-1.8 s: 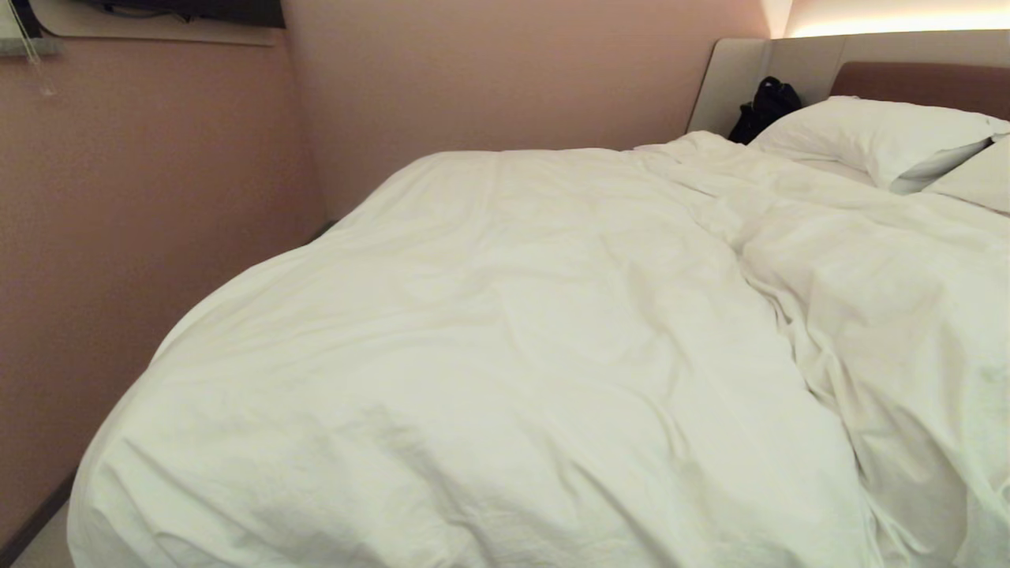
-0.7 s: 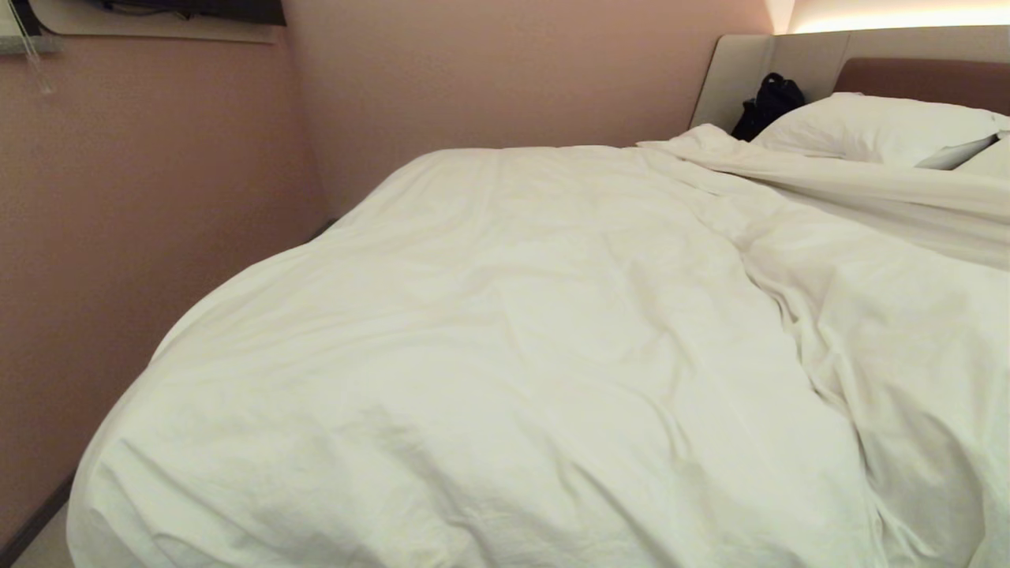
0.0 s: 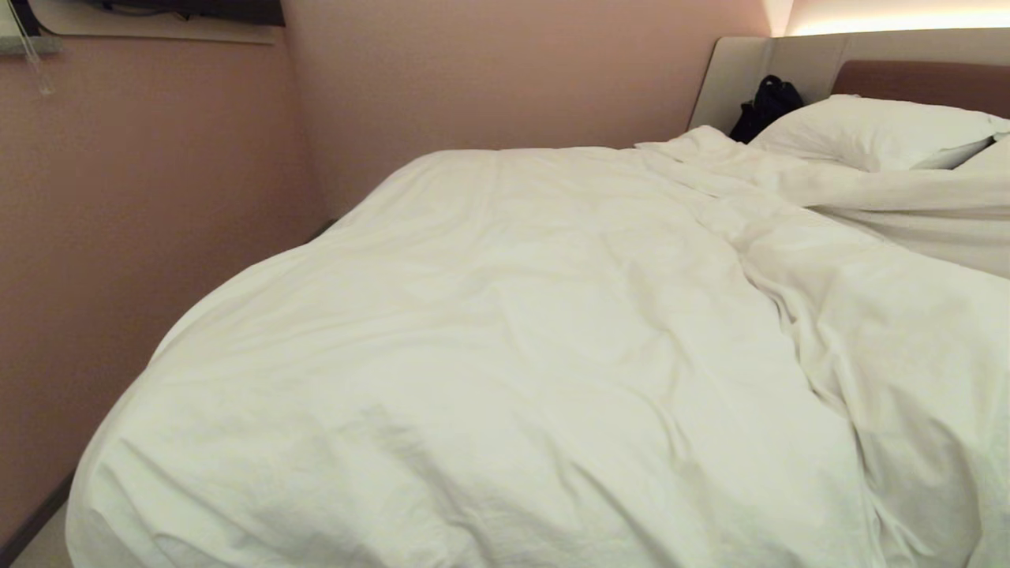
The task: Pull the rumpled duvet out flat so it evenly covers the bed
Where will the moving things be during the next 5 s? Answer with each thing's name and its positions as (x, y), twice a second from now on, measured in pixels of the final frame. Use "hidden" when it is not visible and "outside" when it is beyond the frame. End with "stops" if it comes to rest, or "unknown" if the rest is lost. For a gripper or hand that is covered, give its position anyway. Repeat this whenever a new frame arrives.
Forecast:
robot's right gripper: outside outside outside outside outside (538, 51) outside stops

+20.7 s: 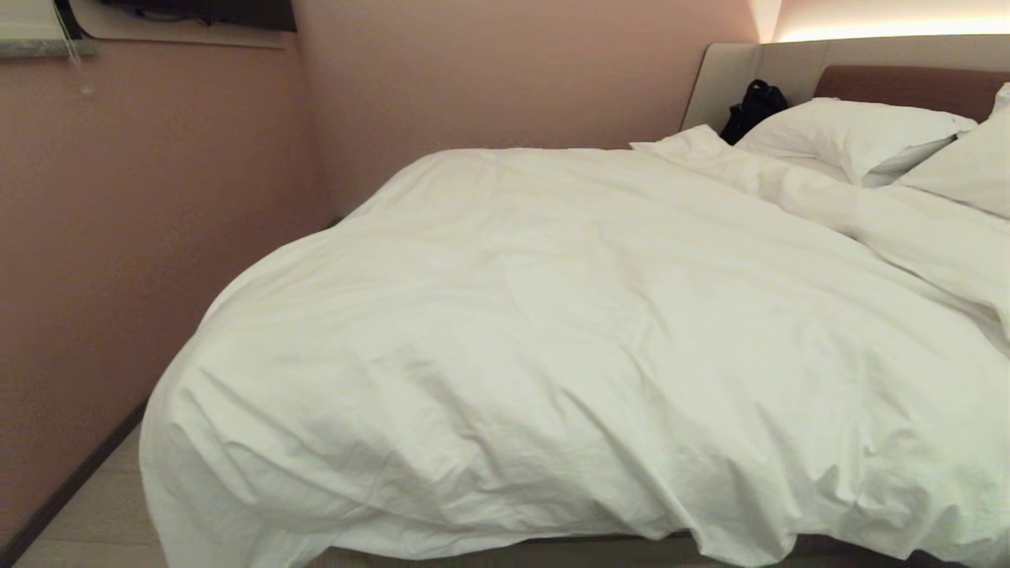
white duvet: (587, 357) (593, 345) (590, 342) (572, 344) (549, 345) (518, 345) (492, 344) (477, 344) stops

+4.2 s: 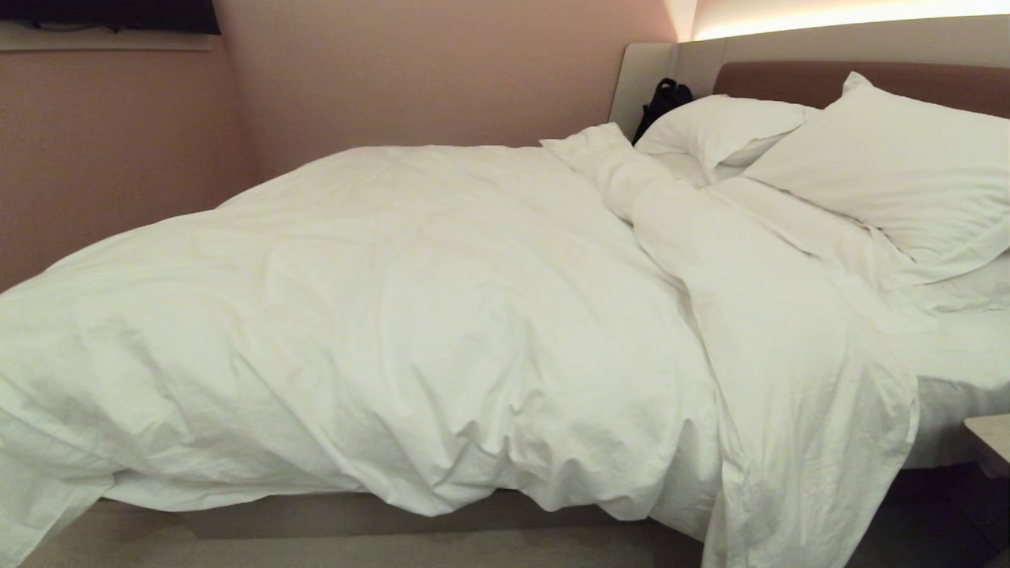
robot's right gripper: outside outside outside (881, 467) (780, 458) (768, 471) (747, 483) (732, 468) (736, 453) (758, 451) (754, 436)

